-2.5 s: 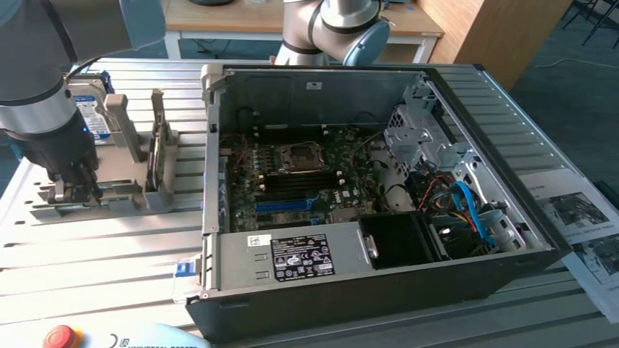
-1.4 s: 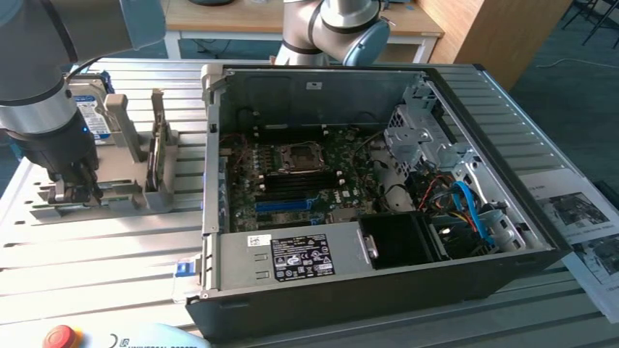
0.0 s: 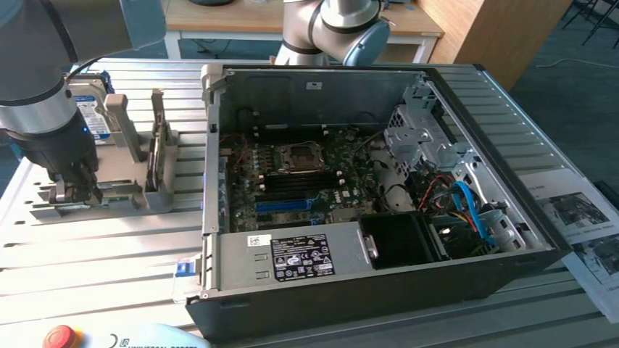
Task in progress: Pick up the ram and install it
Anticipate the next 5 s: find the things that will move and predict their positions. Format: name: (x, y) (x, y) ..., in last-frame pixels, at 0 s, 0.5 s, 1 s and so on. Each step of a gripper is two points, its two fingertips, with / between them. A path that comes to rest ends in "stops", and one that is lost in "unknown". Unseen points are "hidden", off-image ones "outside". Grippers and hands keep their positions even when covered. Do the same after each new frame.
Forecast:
green RAM stick: (82, 204) (82, 204) (82, 204) (81, 203) (79, 200) (77, 197) (75, 194) (72, 190) (67, 184) (63, 178) (58, 173)
gripper: (96, 200)/(95, 204) (96, 202)/(96, 203) (96, 202)/(96, 203) (96, 202)/(96, 203) (96, 201)/(95, 202) (93, 198)/(93, 199) (90, 193)/(90, 194) (86, 187)/(86, 188) (82, 182)/(82, 183) (79, 176)/(78, 177) (75, 171)/(75, 172)

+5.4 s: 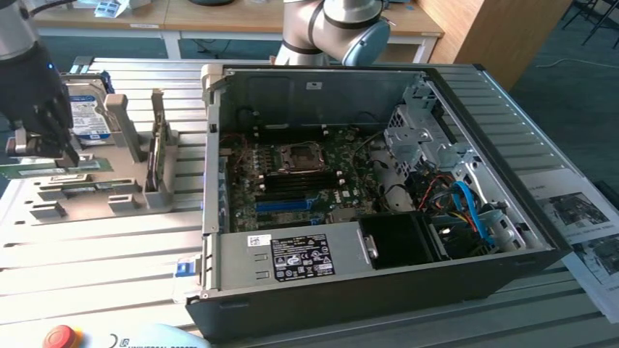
green RAM stick: (54, 168) (49, 162) (44, 156) (39, 149) (34, 143) (29, 137) (24, 131) (19, 125) (17, 123) stops
gripper: (72, 166)/(71, 167) (68, 160)/(67, 161) (63, 153)/(63, 154) (59, 146)/(58, 147) (55, 140)/(54, 141) (51, 134)/(50, 135) (47, 128)/(46, 129) (43, 122)/(42, 123) (39, 117)/(38, 118) stops

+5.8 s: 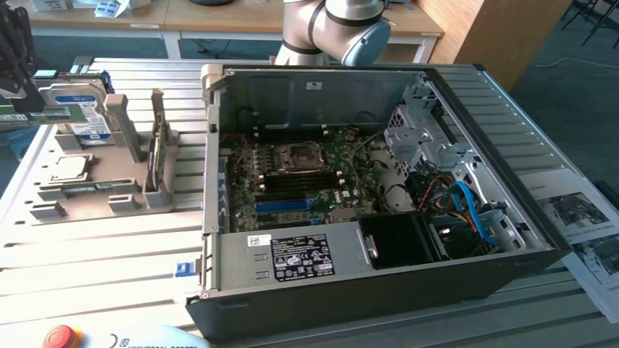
green RAM stick: (13, 117) (10, 113) (9, 110) (12, 110) (18, 109) (29, 109) (39, 108) (52, 108) (66, 108) (79, 108) (92, 108)
gripper: (36, 112)/(35, 113) (33, 109)/(33, 110) (32, 107)/(32, 108) (33, 106)/(33, 107) (40, 106)/(40, 107) (50, 106)/(50, 107) (62, 106)/(61, 107) (74, 106)/(74, 107) (87, 105)/(87, 106) (99, 105)/(99, 106) (112, 105)/(112, 106)

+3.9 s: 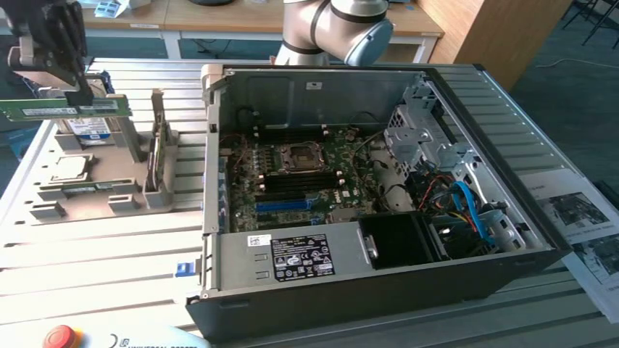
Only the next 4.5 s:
green RAM stick: (63, 108) (76, 108) (89, 108) (102, 107) (115, 107) (128, 107) (141, 107) (154, 106) (166, 106) (174, 106)
gripper: (84, 105)/(84, 106) (97, 105)/(97, 106) (110, 105)/(109, 106) (122, 105)/(121, 106) (134, 105)/(134, 105) (146, 104)/(146, 105) (159, 104)/(159, 105) (171, 104)/(171, 105) (183, 103)/(183, 104) (195, 103)/(195, 104)

